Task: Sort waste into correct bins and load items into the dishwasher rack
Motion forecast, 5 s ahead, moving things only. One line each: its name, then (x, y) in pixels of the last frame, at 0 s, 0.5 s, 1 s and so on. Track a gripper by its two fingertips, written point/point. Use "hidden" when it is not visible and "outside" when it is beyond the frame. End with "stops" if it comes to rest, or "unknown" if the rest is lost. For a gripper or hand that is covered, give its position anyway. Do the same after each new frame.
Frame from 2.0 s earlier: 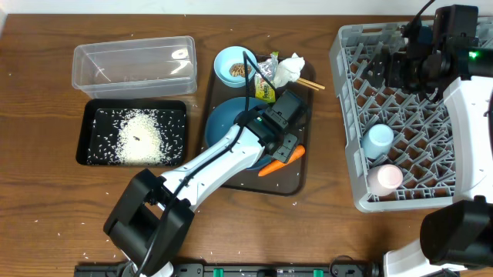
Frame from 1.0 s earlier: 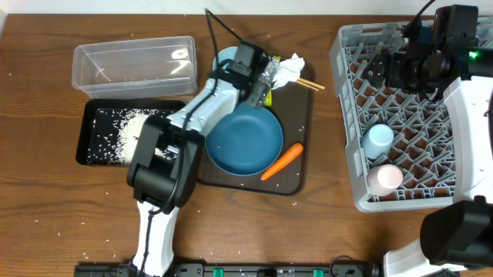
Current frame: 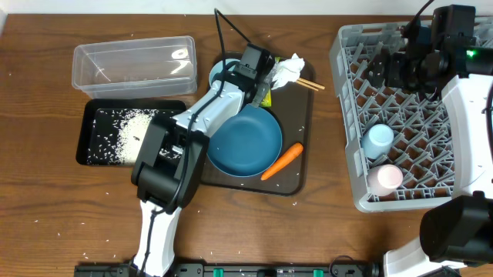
light blue bowl: (230, 78) (211, 52) (174, 88) (146, 116) (141, 125) (186, 110) (231, 95) (235, 80) (234, 88) stops
dark blue plate: (244, 140) (243, 140) (243, 140) (243, 140) (243, 140) (243, 140) (243, 140) (243, 140) (244, 149) stops
robot's left gripper: (250, 84)/(251, 84) (233, 63)/(234, 63) (166, 88)/(167, 87) (138, 107)/(138, 107) (127, 117)/(127, 117) (187, 68)/(187, 68) (262, 103)/(263, 104) (256, 82)/(257, 82) (251, 94)/(259, 98) (244, 73)/(269, 85) (202, 93)/(235, 100)
robot's right gripper: (368, 73)/(402, 78) (368, 73)/(403, 78) (368, 73)/(403, 77) (368, 73)/(403, 78) (368, 73)/(402, 78) (368, 73)/(402, 78) (368, 73)/(403, 78) (368, 73)/(403, 78) (368, 73)/(403, 78) (368, 72)/(403, 77) (325, 67)/(357, 65)

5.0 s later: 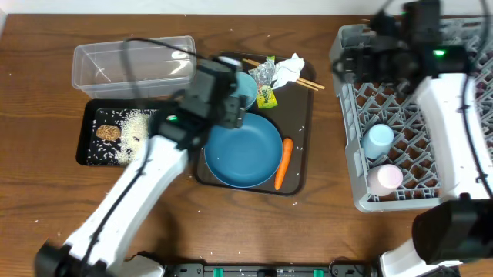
dark blue plate: (243, 150) (243, 150) (240, 151) (241, 146) (275, 110) (381, 67) (484, 42) hidden hidden hidden hidden
robot's left gripper: (202, 93)/(235, 100) (158, 103)/(200, 101) stops
robot's right gripper: (325, 67)/(357, 65) (259, 117)/(284, 109) (265, 142)/(273, 139) (269, 140)/(269, 140) (311, 99)/(311, 99) (453, 58)/(453, 58) outside outside outside outside outside

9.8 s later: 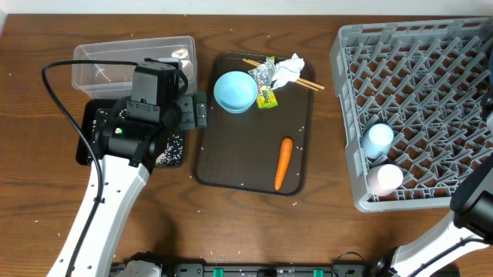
light blue bowl: (236, 92) (236, 92) (236, 92) (236, 92) (236, 92) (233, 98) (242, 94) (302, 67) (385, 47) (431, 53) (429, 58)
dark blue plate: hidden hidden (484, 80) (472, 79) stops
robot's right gripper: outside (491, 21)/outside outside (308, 44)/(348, 33) (253, 79)/(281, 78) (242, 100)/(253, 100) (252, 99)/(252, 99) (336, 41)/(336, 41) (436, 37)/(436, 37) (452, 30)/(452, 30) (438, 36)/(438, 36)

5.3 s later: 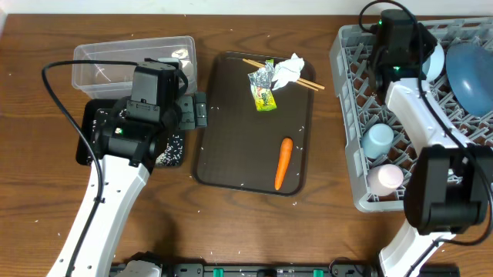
light blue bowl: (428, 62) (419, 62) (401, 67) (384, 90) stops
robot's left gripper: (158, 103)/(200, 101) (158, 103)/(200, 101) (158, 103)/(200, 101) (158, 103)/(200, 101) (158, 103)/(200, 101) (159, 103)/(200, 101) (159, 103)/(200, 101) (159, 103)/(200, 101) (203, 112)/(240, 115) (268, 154)/(298, 169) (278, 162)/(288, 167)
robot's right gripper: (433, 40)/(433, 40) (427, 41)/(427, 41) (381, 56)/(388, 42) (365, 42)/(382, 20) (334, 61)/(357, 39) (266, 63)/(294, 51) (256, 84)/(286, 72) (257, 134)/(280, 126) (313, 71)/(341, 73) (352, 76)/(379, 83) (352, 76)/(379, 83)

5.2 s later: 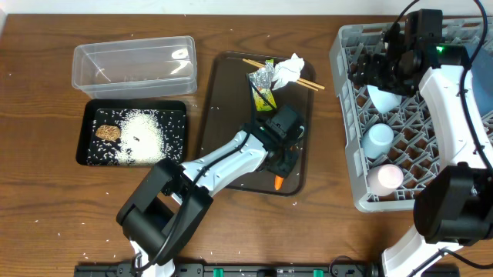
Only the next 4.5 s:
orange carrot: (283, 162) (284, 162) (285, 162) (279, 158) (256, 138) (200, 127) (160, 137) (160, 143) stops
robot's left gripper: (278, 163)/(287, 168) (284, 151)/(295, 158) (286, 151)/(294, 156) (285, 154)/(291, 158) (276, 154)/(281, 156) (185, 105)/(191, 105) (145, 137)/(163, 134) (155, 97)/(182, 91) (249, 68)/(278, 73) (261, 78)/(288, 84)

